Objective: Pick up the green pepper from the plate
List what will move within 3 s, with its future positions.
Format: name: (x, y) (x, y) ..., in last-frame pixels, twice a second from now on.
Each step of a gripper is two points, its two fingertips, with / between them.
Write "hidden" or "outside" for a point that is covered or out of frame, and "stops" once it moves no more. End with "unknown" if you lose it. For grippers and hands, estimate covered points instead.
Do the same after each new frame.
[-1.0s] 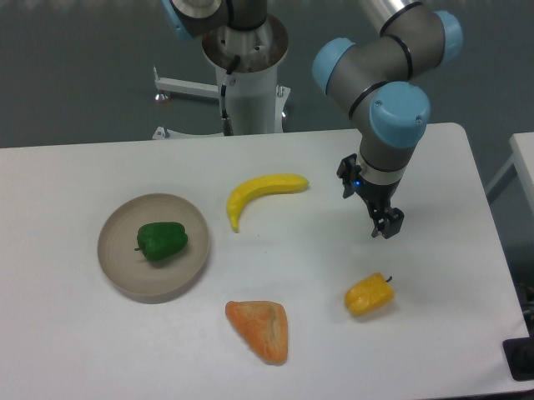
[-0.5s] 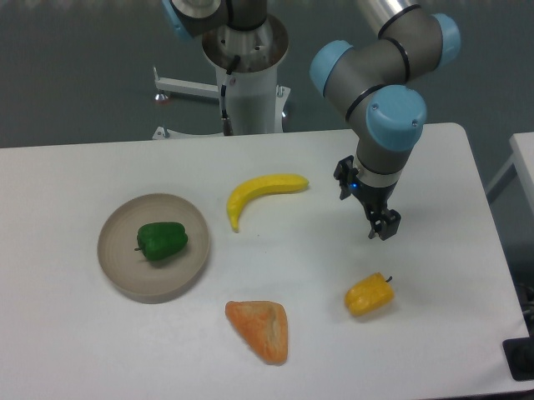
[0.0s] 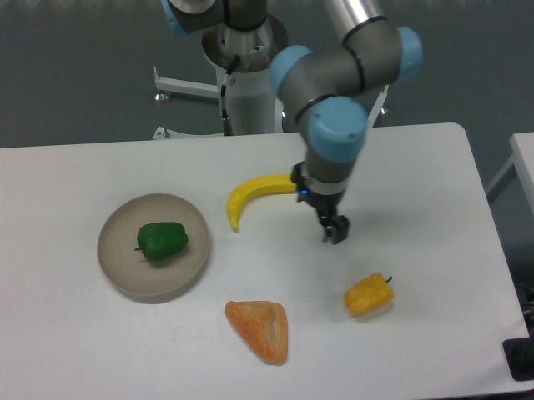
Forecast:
green pepper: (162, 241) (162, 241) (162, 241) (162, 241) (164, 242) (186, 235) (239, 223)
gripper: (327, 238)/(302, 202) (235, 246)/(210, 213) (167, 242)/(145, 209) (165, 252)/(143, 219) (165, 256)/(152, 237) (184, 243)/(179, 236) (257, 226)/(250, 219)

